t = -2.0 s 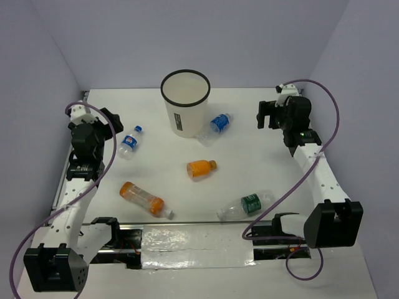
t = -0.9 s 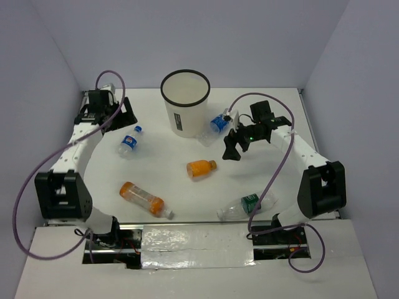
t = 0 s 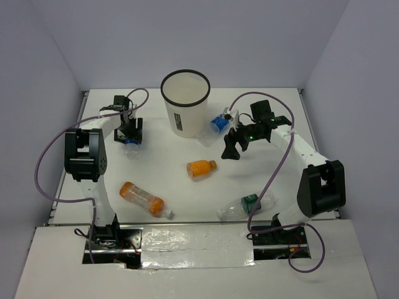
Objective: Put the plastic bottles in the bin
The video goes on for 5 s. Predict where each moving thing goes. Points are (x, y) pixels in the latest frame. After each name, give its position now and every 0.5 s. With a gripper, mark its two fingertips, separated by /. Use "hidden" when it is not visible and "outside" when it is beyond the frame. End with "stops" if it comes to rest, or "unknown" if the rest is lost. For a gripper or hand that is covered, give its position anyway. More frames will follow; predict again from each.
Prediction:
small clear bottle with blue cap and label: (132, 142) (135, 130) (163, 74) (187, 84) (181, 107) hidden hidden hidden hidden hidden hidden
short orange bottle: (201, 168) (201, 168) (201, 168) (201, 168) (201, 168) (201, 169) (201, 169) (195, 168) (175, 116) (186, 65) (195, 100)
robot's left gripper: (125, 143)/(140, 142) (132, 134)/(144, 132) (161, 71)/(171, 72) (183, 67)/(198, 74) (176, 57)/(194, 65) (112, 88)/(132, 84) (118, 149)/(130, 134) (122, 165)/(129, 147) (122, 175)/(129, 155) (122, 183)/(130, 163) (123, 191)/(133, 171)
robot's right gripper: (222, 157)/(228, 143) (218, 163)/(223, 148) (210, 166)/(213, 151) (209, 169)/(212, 153) (207, 169)/(209, 154) (198, 177)/(200, 160) (202, 181)/(199, 163) (199, 179)/(195, 165) (176, 131)/(175, 113) (179, 75)/(189, 61) (177, 86)/(189, 71)

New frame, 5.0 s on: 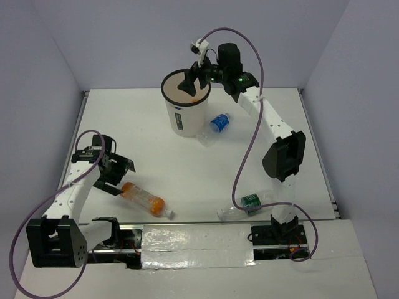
tall bottle with orange ends and white cap: (145, 200) (147, 200) (148, 197) (152, 182) (162, 140) (179, 80) (173, 57) (182, 84) (192, 103) stops
robot's left gripper: (123, 191)/(133, 171) (130, 197)/(143, 180) (133, 192)/(145, 179) (139, 177)/(149, 166) (154, 127)/(163, 119) (165, 56)/(167, 51) (160, 42)/(169, 40) (169, 55)/(183, 54) (159, 57)/(174, 57) (123, 89)/(139, 85) (120, 122)/(135, 114)
robot's right gripper: (178, 87)/(189, 72) (187, 123)/(192, 107) (191, 130)/(195, 115) (196, 127)/(201, 111) (204, 124)/(210, 109) (208, 123)/(214, 108) (214, 128)/(221, 112) (218, 140)/(222, 124) (220, 168)/(217, 150) (226, 150)/(222, 131) (222, 137)/(214, 119)

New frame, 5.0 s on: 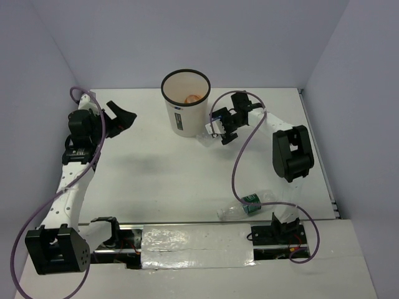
clear bottle with wide blue label: (214, 128) (216, 129) (217, 130) (212, 126) (189, 87) (179, 66) (177, 91) (178, 92) stops
robot's left gripper: (120, 122)/(135, 114) (120, 127)/(135, 118) (124, 125)/(138, 118) (129, 123)/(142, 117) (131, 115)/(143, 111) (133, 118)/(145, 115) (138, 119)/(149, 117) (181, 129)/(192, 134) (228, 158)/(236, 170) (247, 184)/(252, 199) (250, 196)/(257, 212)
robot's right gripper: (222, 137)/(214, 120) (216, 142)/(207, 127) (217, 142)/(210, 130) (209, 138)/(206, 124) (186, 90)/(186, 76) (171, 55)/(177, 44) (168, 73)/(180, 58) (198, 81)/(205, 68) (234, 109)/(243, 100) (257, 111)/(268, 106) (259, 116)/(270, 111)

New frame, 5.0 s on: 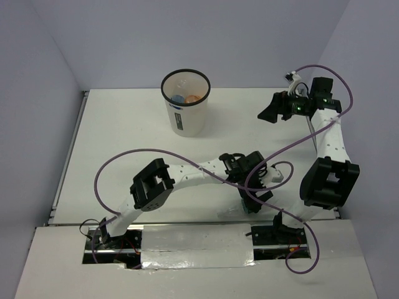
large clear bottle with green label: (247, 206) (246, 206) (232, 205) (212, 152) (178, 73) (183, 61) (190, 66) (197, 75) (197, 89) stops
robot's left gripper: (250, 195)/(257, 212) (250, 198)/(256, 213) (237, 196)/(244, 206) (216, 147)/(226, 154) (178, 60)/(187, 62) (182, 49)/(189, 48) (191, 55)/(200, 57) (196, 65)/(209, 68) (192, 60)/(208, 64) (168, 56)/(187, 63) (140, 101)/(159, 109)
robot's right gripper: (258, 116)/(270, 111) (262, 115)/(275, 110) (267, 115)/(282, 106) (268, 116)/(284, 104) (265, 116)/(280, 106) (258, 122)/(271, 112) (255, 122)/(268, 112) (255, 122)/(267, 113) (254, 124)/(266, 114) (256, 126)/(270, 116) (261, 126)/(280, 121)

